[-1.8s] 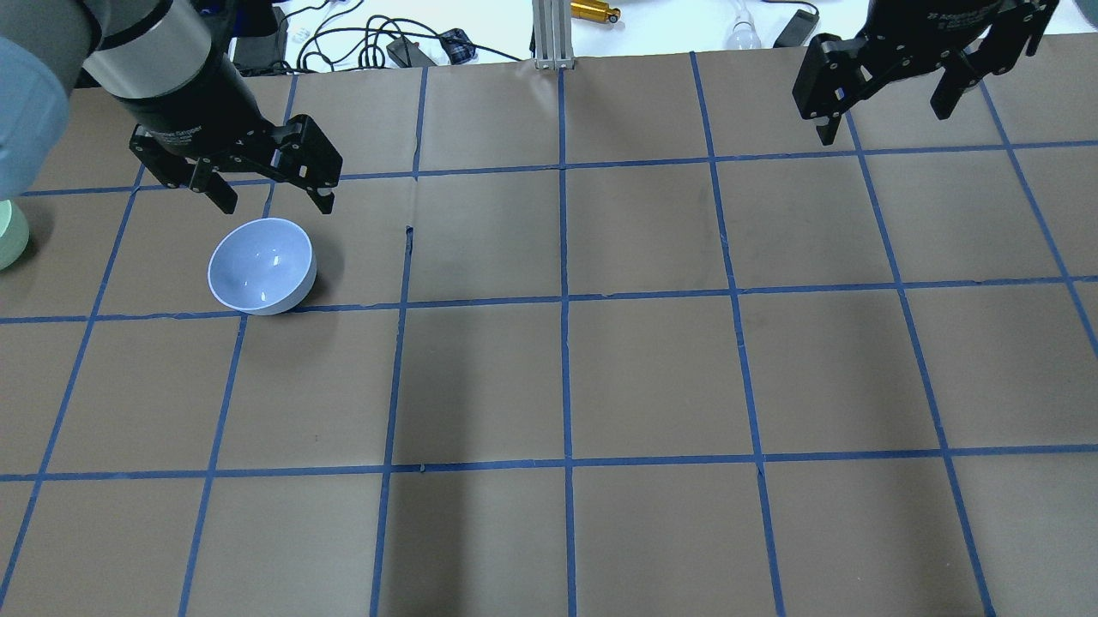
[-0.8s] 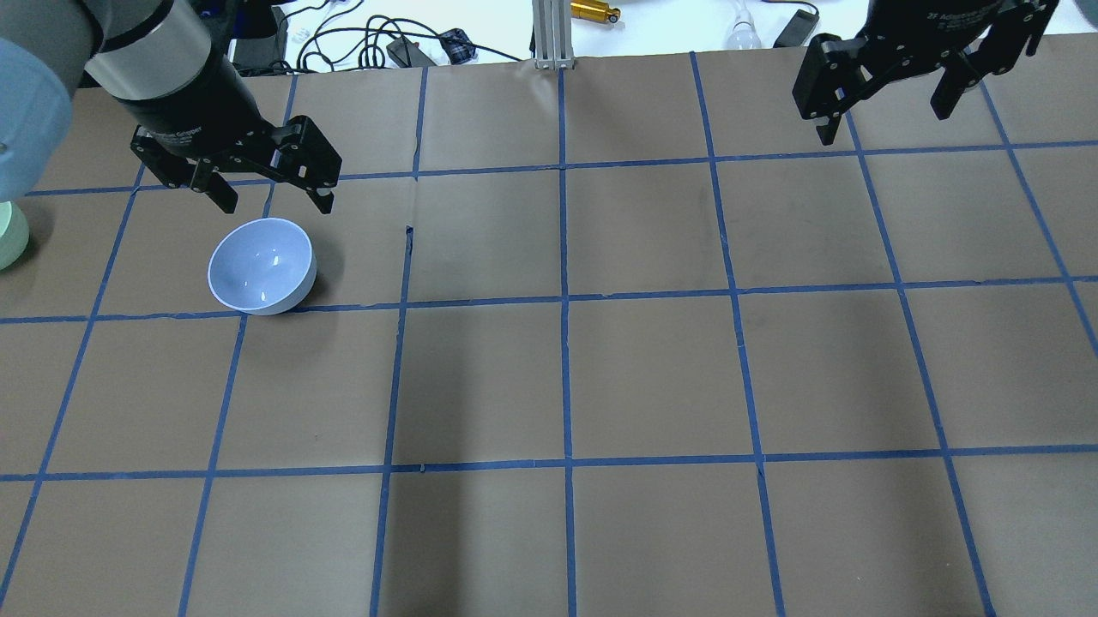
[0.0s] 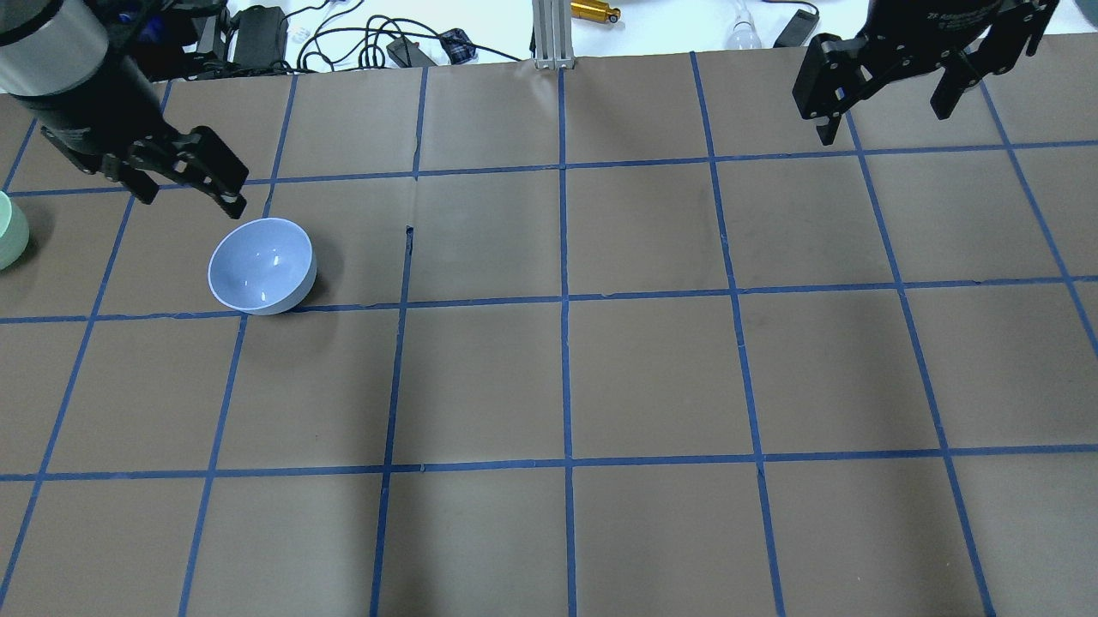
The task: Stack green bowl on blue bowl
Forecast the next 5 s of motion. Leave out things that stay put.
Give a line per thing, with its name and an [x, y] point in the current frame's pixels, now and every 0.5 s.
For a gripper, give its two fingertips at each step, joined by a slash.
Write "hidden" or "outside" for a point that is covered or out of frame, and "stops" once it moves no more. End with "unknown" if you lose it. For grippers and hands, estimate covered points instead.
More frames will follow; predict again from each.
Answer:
robot's left gripper: [158, 199]/[239, 211] [25, 229]/[83, 257] outside outside outside outside outside outside outside outside outside

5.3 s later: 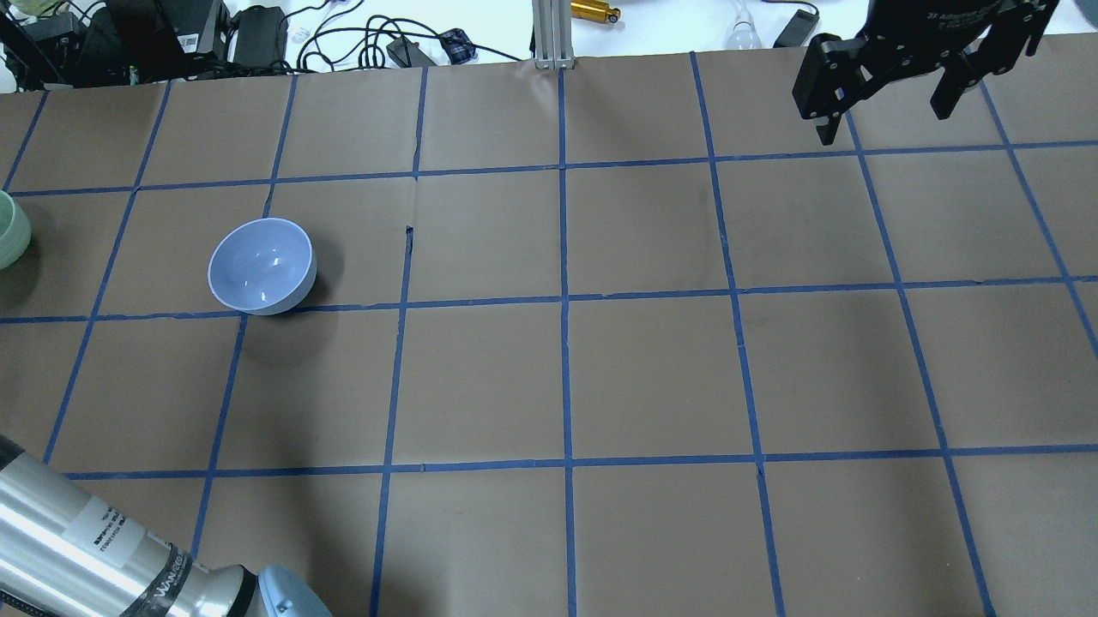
green bowl: [0, 231] [0, 230] [1, 212] [36, 201] [128, 200] [216, 224] [247, 236] [253, 249] [257, 262] stops
robot's left gripper: outside outside outside [1, 245]/[1, 248] [107, 250]/[106, 252] [212, 276]/[211, 279] [237, 289]/[236, 292] [236, 294]/[236, 298] [228, 258]/[224, 311] [242, 198]/[248, 261] [257, 161]/[284, 219]

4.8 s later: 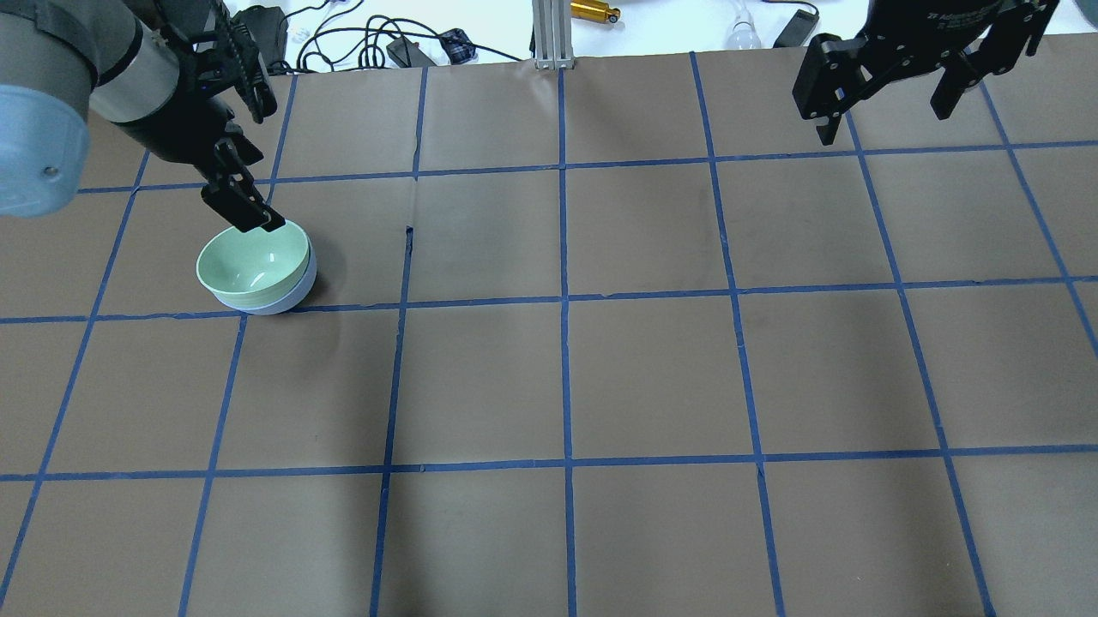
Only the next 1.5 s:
robot's left gripper: [257, 164]/[277, 225] [256, 169]/[301, 215] [241, 202]/[316, 222] [267, 227]/[355, 228]

